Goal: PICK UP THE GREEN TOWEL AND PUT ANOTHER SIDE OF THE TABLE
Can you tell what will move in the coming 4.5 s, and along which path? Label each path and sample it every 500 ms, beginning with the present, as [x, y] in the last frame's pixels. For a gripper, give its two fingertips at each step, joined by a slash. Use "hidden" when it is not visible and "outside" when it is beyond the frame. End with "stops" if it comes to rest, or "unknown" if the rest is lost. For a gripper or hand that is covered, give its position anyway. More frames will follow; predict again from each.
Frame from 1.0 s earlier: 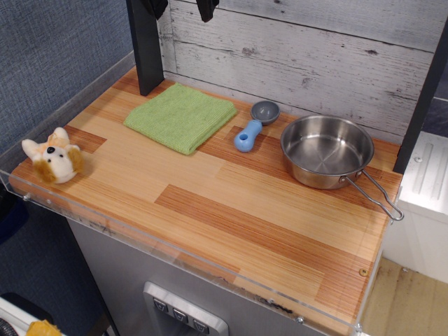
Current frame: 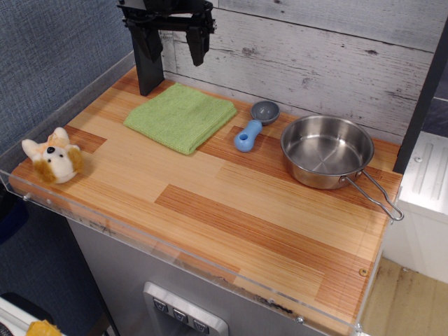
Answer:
green towel: [180, 118] [180, 118] [180, 118] [180, 119] [186, 143] [199, 182] [243, 222] [250, 225] stops
black robot gripper: [154, 62]/[198, 66] [157, 89]/[199, 93] [155, 112]/[195, 116] [157, 118]/[195, 123] [161, 140]/[201, 149] [171, 176]/[215, 189] [215, 211]/[262, 232] [222, 202]/[270, 221] [222, 137]/[279, 143] [215, 80]/[284, 77]

